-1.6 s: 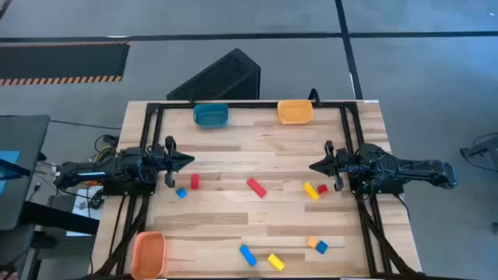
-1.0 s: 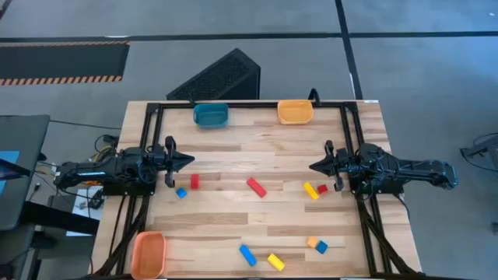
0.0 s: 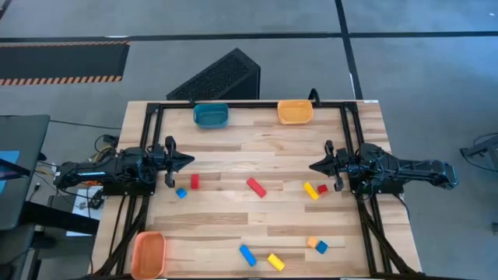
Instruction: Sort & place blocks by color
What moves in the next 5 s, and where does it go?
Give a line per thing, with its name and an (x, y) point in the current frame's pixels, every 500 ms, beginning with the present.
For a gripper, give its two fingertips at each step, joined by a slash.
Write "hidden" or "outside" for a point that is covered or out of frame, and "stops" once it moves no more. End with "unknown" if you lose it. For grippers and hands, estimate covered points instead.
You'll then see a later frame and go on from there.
robot's left gripper: (195, 159)/(195, 159) (195, 159)/(195, 159) (194, 154)/(194, 154) (193, 149)/(193, 149) (177, 128)/(177, 128) (184, 132)/(184, 132) (182, 131)/(182, 132) (180, 130)/(182, 130) (178, 130)/(180, 134) (206, 144)/(208, 152) (202, 165)/(209, 168)
robot's right gripper: (309, 168)/(309, 167) (309, 168)/(309, 167) (309, 168)/(309, 167) (309, 164)/(309, 163) (312, 162)/(312, 161) (308, 153)/(308, 152) (311, 153)/(312, 153) (286, 129)/(287, 128) (275, 119)/(277, 117) (296, 135)/(302, 129) (321, 147)/(331, 141)

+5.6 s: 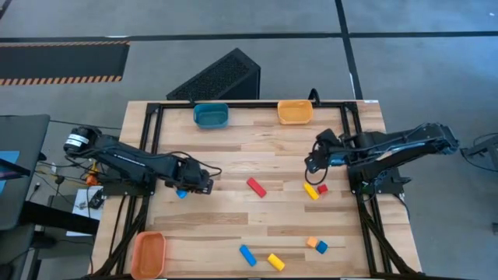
short red block: hidden (195, 181) (195, 182) (197, 183) hidden hidden hidden hidden (212, 108) hidden hidden
robot's left gripper: (193, 187)/(201, 188) (191, 175)/(200, 178) (189, 182)/(201, 185) (195, 183)/(199, 185) (208, 174)/(212, 177) (225, 151)/(229, 154) (215, 125)/(219, 128) (207, 106)/(211, 110) (206, 112)/(210, 116) (206, 114)/(211, 118) (203, 118)/(209, 123)
robot's right gripper: (308, 155)/(318, 148) (308, 166)/(317, 160) (309, 176)/(318, 169) (310, 178)/(319, 171) (308, 175)/(316, 168) (312, 166)/(319, 156) (306, 156)/(314, 148) (304, 141)/(314, 137) (298, 144)/(307, 138) (294, 129)/(303, 124) (293, 130)/(302, 125)

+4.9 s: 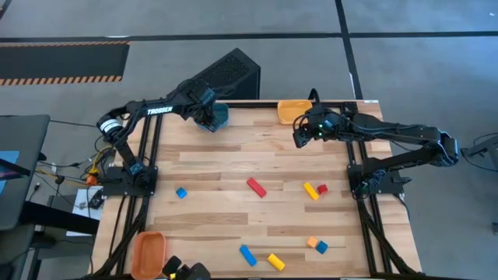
robot's left gripper: (203, 117)/(210, 121) (207, 115)/(213, 121) (213, 108)/(219, 114) (224, 115)/(229, 121) (236, 139)/(239, 144) (248, 171)/(249, 176) (253, 192)/(255, 197) (256, 179)/(254, 192) (259, 175)/(261, 186) (260, 173)/(263, 183) (263, 166)/(267, 176)
robot's right gripper: (293, 130)/(302, 125) (292, 129)/(301, 125) (291, 129)/(300, 125) (292, 131)/(301, 128) (310, 140)/(321, 134) (310, 149)/(318, 141) (311, 158)/(319, 149) (302, 186)/(310, 180) (318, 191)/(329, 185) (323, 189)/(334, 185) (319, 190)/(329, 186)

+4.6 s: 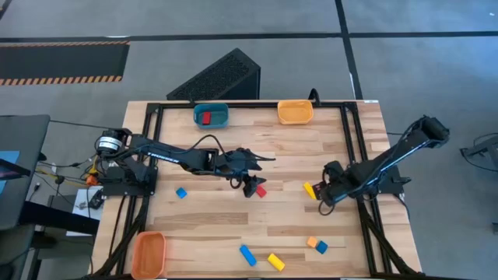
red cube: (322, 189) hidden hidden hidden (289, 160) (279, 148) (271, 152) (268, 152) hidden hidden hidden
robot's left gripper: (262, 169)/(266, 179) (263, 166)/(267, 176) (263, 167)/(266, 177) (259, 152)/(265, 160) (271, 150)/(271, 155) (273, 142)/(271, 147) (273, 151)/(269, 154) (272, 150)/(268, 153) (271, 152)/(269, 153) (271, 137)/(271, 139) (245, 118)/(249, 119)
robot's right gripper: (321, 189)/(332, 185) (318, 191)/(329, 186) (318, 192)/(324, 189) (308, 182)/(312, 179) (286, 160)/(289, 155) (278, 153)/(280, 146) (273, 156)/(274, 147) (267, 159)/(268, 150) (267, 157)/(269, 147) (281, 146)/(288, 133) (307, 161)/(314, 154)

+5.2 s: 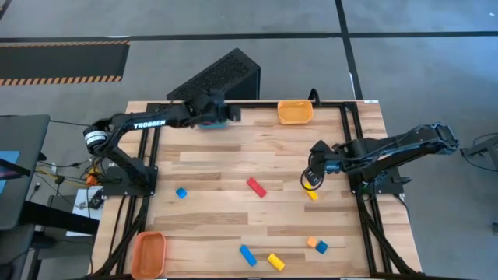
robot's left gripper: (232, 108)/(236, 109) (205, 95)/(210, 95) (206, 106)/(212, 106) (207, 106)/(214, 108) (234, 119)/(240, 123) (227, 123)/(234, 127) (209, 150)/(217, 154) (210, 161)/(216, 168) (207, 161)/(213, 168) (207, 167)/(212, 175) (208, 165)/(213, 173)
robot's right gripper: (309, 168)/(315, 163) (297, 157)/(303, 154) (297, 145)/(303, 143) (297, 149)/(302, 146) (303, 169)/(309, 163) (269, 164)/(272, 152) (255, 184)/(260, 174) (255, 199)/(262, 191) (258, 199)/(262, 196) (258, 199)/(261, 196) (253, 207)/(262, 194)

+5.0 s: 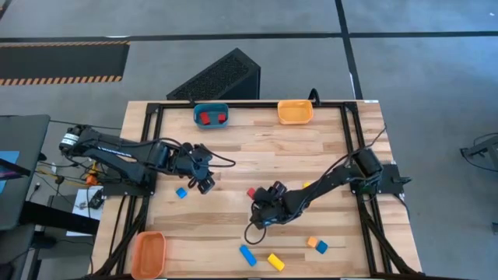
long red block: (256, 196) (257, 195) (268, 185) (282, 166) (294, 146) (298, 131) (290, 127) (272, 121) (255, 108) (250, 102) (229, 104)
robot's left gripper: (208, 165)/(213, 173) (207, 167)/(212, 174) (208, 167)/(213, 174) (232, 154)/(236, 161) (242, 128)/(246, 132) (266, 119)/(271, 123) (270, 113)/(274, 116) (266, 107)/(268, 109) (256, 109)/(258, 110) (252, 105)/(252, 105) (236, 98)/(237, 99)
robot's right gripper: (253, 207)/(262, 194) (262, 202)/(266, 198) (271, 192)/(274, 188) (285, 172)/(289, 167) (298, 149)/(301, 144) (302, 139)/(305, 133) (292, 133)/(294, 127) (273, 127)/(276, 122) (262, 117)/(265, 111) (259, 113)/(262, 107) (272, 117)/(280, 107)

